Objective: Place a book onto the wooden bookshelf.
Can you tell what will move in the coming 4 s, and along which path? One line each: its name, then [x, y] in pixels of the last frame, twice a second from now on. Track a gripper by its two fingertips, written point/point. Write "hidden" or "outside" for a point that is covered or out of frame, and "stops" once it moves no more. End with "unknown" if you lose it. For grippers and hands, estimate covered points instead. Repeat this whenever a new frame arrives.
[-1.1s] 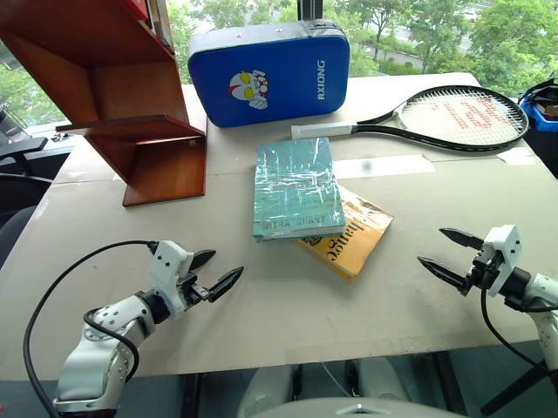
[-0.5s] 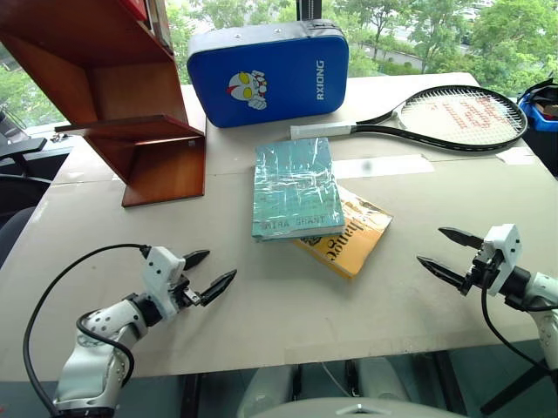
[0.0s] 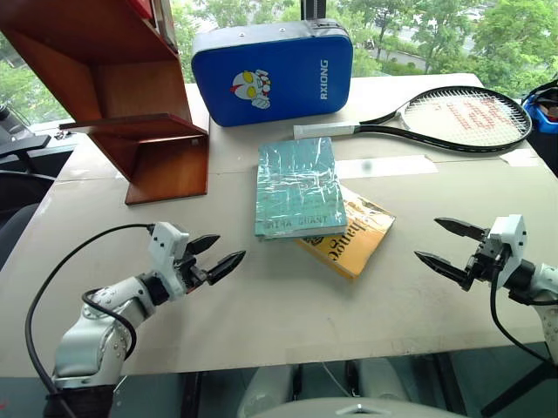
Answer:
teal plastic-wrapped book: [298, 188] [298, 188] [305, 185] [302, 178] [242, 129] [170, 106] [127, 98] [115, 103] [113, 102]
left gripper: [221, 236]/[246, 251] [264, 230]/[274, 232] [289, 229]/[298, 217] [282, 229]/[290, 219] [213, 171]/[219, 169] [126, 123]/[131, 130] [71, 99]/[77, 114] [42, 99]/[51, 120] outside
right gripper: [433, 219]/[414, 252] [422, 203]/[407, 248] [435, 201]/[419, 248] [435, 204]/[419, 250] [436, 165]/[420, 206] [434, 125]/[419, 164] [431, 104]/[416, 141] [434, 115]/[416, 150] [439, 152]/[418, 181]

